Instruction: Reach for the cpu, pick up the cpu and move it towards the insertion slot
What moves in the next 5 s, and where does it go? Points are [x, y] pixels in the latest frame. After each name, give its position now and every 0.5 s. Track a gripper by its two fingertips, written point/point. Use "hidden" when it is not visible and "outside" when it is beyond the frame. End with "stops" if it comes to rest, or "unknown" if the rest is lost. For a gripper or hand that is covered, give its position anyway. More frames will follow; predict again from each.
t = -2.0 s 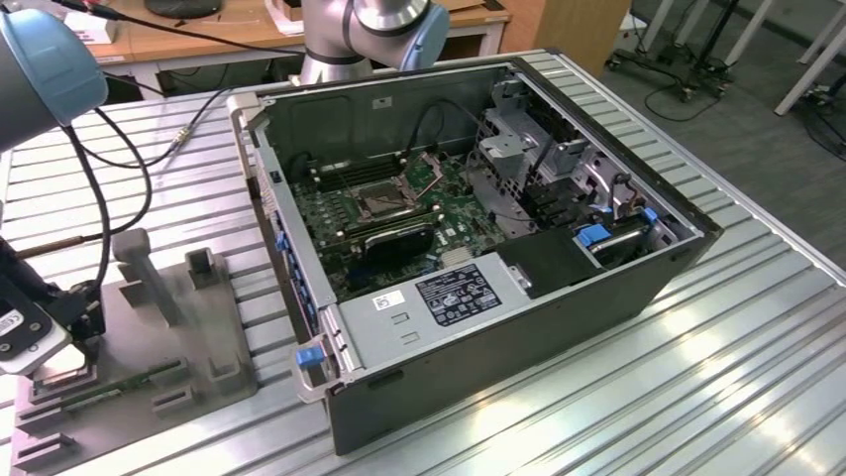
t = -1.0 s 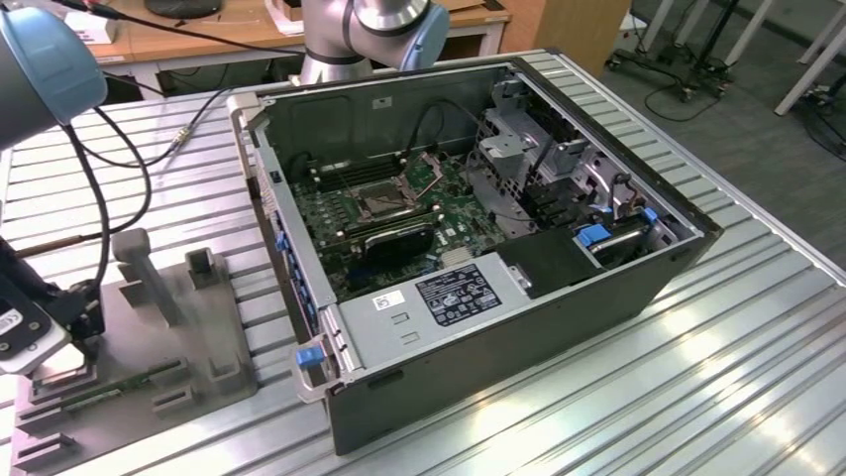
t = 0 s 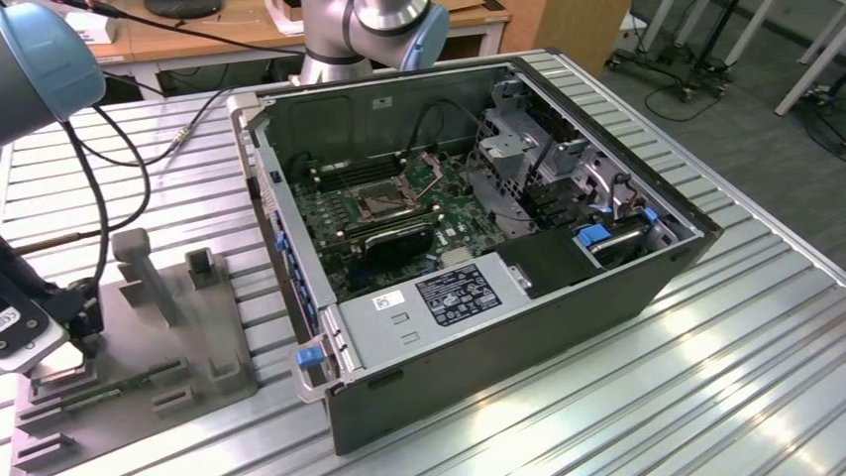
silver square CPU: [59, 361] [57, 359] [57, 358] [57, 358] [56, 357] [54, 356] [53, 355] [52, 353] stops
robot gripper: [29, 373]/[90, 354] [27, 371]/[88, 353] [26, 370]/[87, 353] [26, 370]/[87, 353] [25, 369]/[86, 352] [24, 367]/[85, 350] [23, 367]/[85, 349] [21, 365]/[83, 348] [19, 362]/[81, 345] stops

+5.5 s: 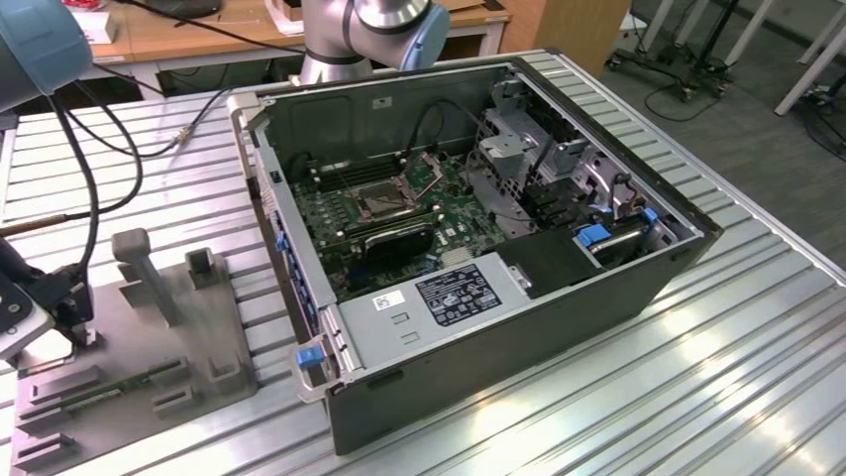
silver square CPU: [46, 348] [44, 345] [41, 342] [38, 340] [36, 337] [33, 335] [31, 333] [29, 331] stops
robot gripper: [15, 360]/[77, 342] [12, 357]/[74, 340] [9, 354]/[72, 337] [6, 352]/[70, 335] [4, 349]/[68, 333] [1, 347]/[66, 330] [0, 344]/[64, 329] [0, 343]/[62, 327] stops

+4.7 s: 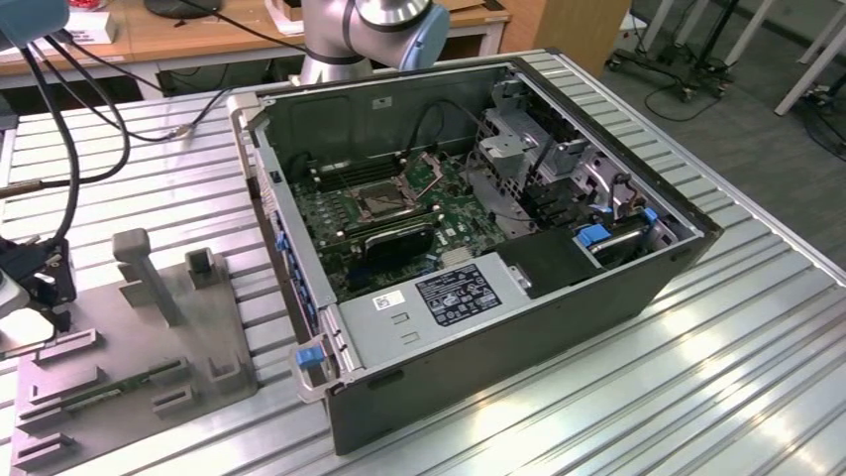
silver square CPU: [26, 328] [26, 327] [25, 326] [23, 324] [21, 323] [20, 321] [18, 320] [17, 318] stops
robot gripper: [0, 340]/[59, 324] [0, 339]/[59, 323] [0, 338]/[58, 322] [0, 336]/[57, 321] [0, 335]/[56, 320] [0, 333]/[54, 318] [0, 332]/[52, 317] [0, 331]/[50, 316] stops

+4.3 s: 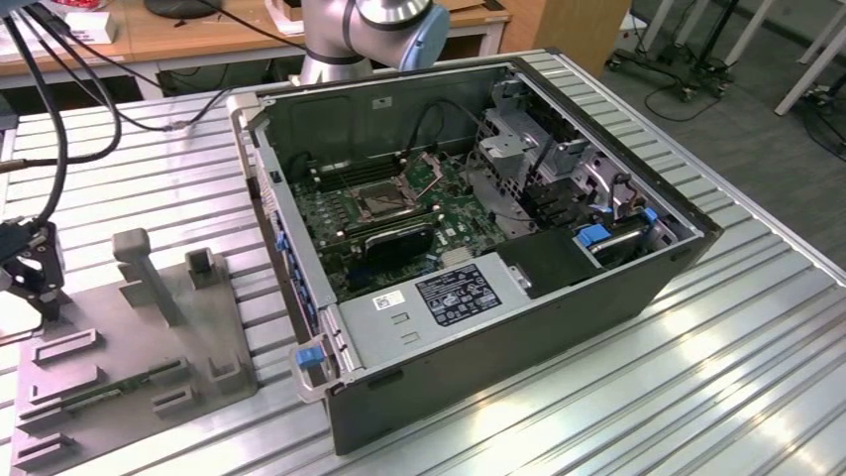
silver square CPU: [15, 316] [13, 315] [12, 315] [11, 314] [9, 313] [8, 311] [6, 309] [5, 306] [3, 303] stops
robot gripper: [0, 329]/[48, 313] [0, 329]/[47, 313] [0, 328]/[46, 313] [0, 327]/[45, 312] [0, 327]/[44, 312] [0, 325]/[41, 310] [0, 323]/[38, 308] [0, 321]/[36, 306] [0, 318]/[32, 303] stops

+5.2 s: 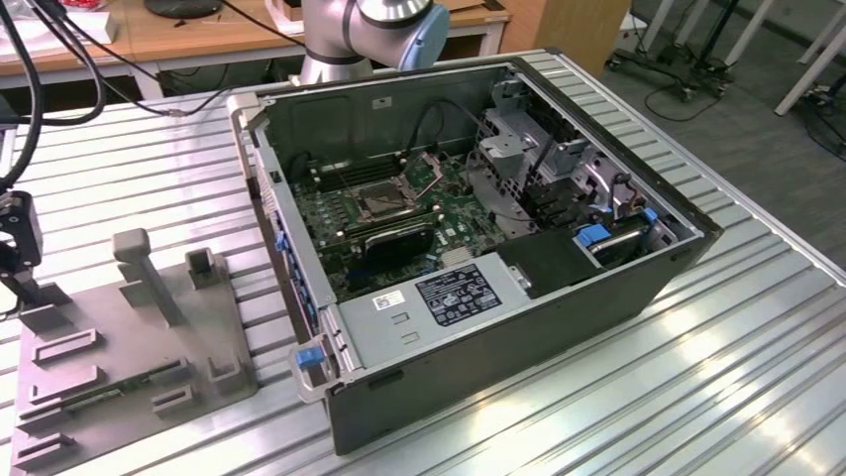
robot gripper: [0, 312]/[26, 297] [0, 312]/[26, 297] [0, 312]/[26, 297] [0, 310]/[24, 296] [0, 309]/[22, 294] [0, 307]/[20, 293] [0, 304]/[17, 290] [0, 302]/[13, 287] [0, 299]/[9, 284] [0, 296]/[6, 281] [0, 294]/[3, 279]

